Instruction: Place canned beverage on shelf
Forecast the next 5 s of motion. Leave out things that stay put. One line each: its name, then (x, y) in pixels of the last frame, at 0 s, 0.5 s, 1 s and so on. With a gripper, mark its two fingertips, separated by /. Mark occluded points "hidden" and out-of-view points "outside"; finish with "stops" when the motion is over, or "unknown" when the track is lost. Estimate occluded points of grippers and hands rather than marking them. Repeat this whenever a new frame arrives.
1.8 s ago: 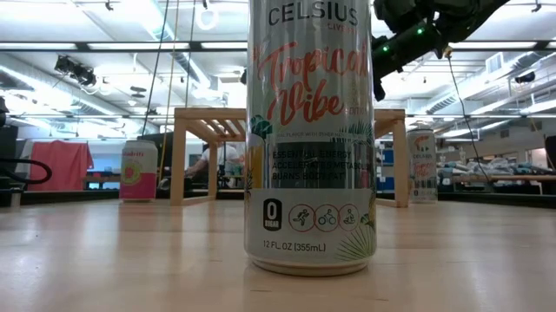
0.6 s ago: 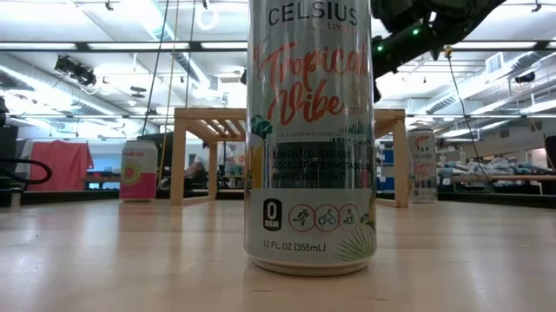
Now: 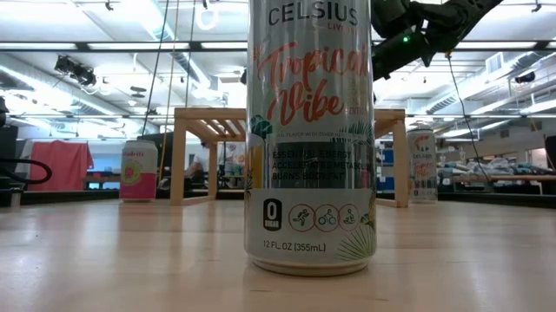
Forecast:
robot's right gripper: (315, 98)/(315, 98) (317, 105)/(317, 105) (317, 106)/(317, 107) (318, 92)/(318, 92) (343, 31)/(343, 32) (347, 33)/(348, 34) (347, 25)/(348, 27) (346, 15)/(348, 22) (347, 8)/(348, 17) outside/(350, 3) outside

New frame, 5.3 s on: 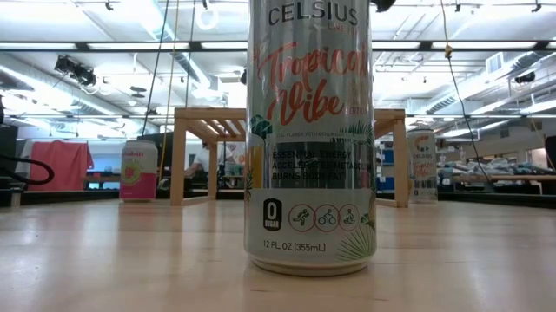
robot's right gripper: outside outside outside outside outside/(316, 37) (310, 46)/(305, 75) (293, 21)/(288, 57) (286, 43)/(287, 74) (284, 44)/(286, 74) (293, 72)/(292, 95) (288, 104)/(287, 124)

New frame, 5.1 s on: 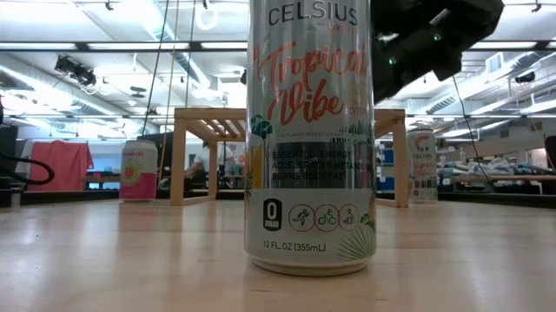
robot's right gripper: (288, 120)/(287, 137) (278, 125)/(280, 140) (277, 103)/(279, 121) (267, 40)/(272, 61) (270, 40)/(277, 56) (276, 53)/(283, 67) (276, 53)/(283, 67) (270, 62)/(279, 75) (270, 63)/(281, 76) (270, 63)/(282, 78) (275, 60)/(288, 76)

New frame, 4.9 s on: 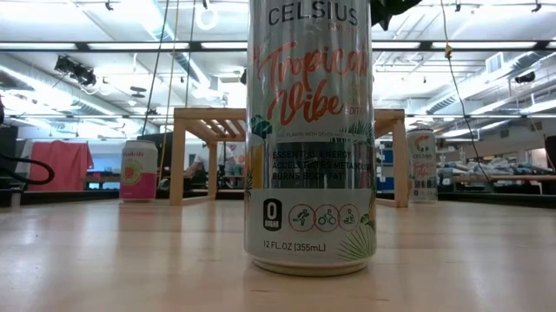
robot's right gripper: (272, 63)/(285, 79) (288, 39)/(299, 59) (310, 10)/(314, 42) (308, 36)/(308, 47) (279, 59)/(279, 60) (272, 74)/(272, 74) (280, 87)/(280, 87) (280, 87)/(280, 87) (283, 92)/(284, 92) (278, 85)/(278, 85) (293, 31)/(293, 31)

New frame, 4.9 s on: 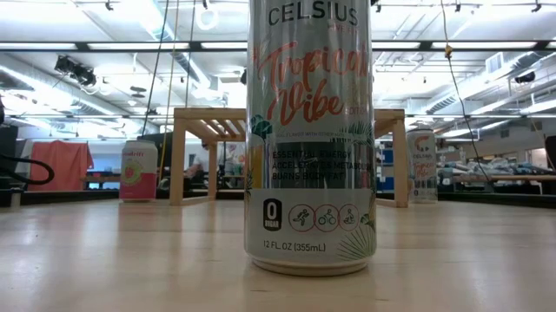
robot's left gripper: outside outside (283, 50)/(287, 33) (279, 67)/(285, 53) (280, 80)/(286, 66) (284, 84)/(290, 71) (283, 85)/(290, 73) (281, 87)/(288, 75) (283, 89)/(291, 76) (268, 50)/(271, 32) (268, 7)/outside
robot's right gripper: (287, 51)/(287, 51) outside outside outside outside outside outside outside outside outside outside

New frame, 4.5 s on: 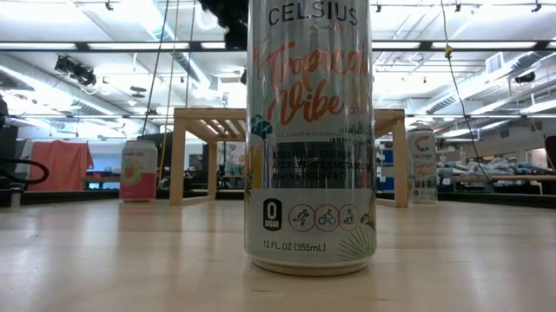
robot's left gripper: (268, 50)/(271, 32) (268, 7)/outside outside outside outside outside outside outside outside outside outside

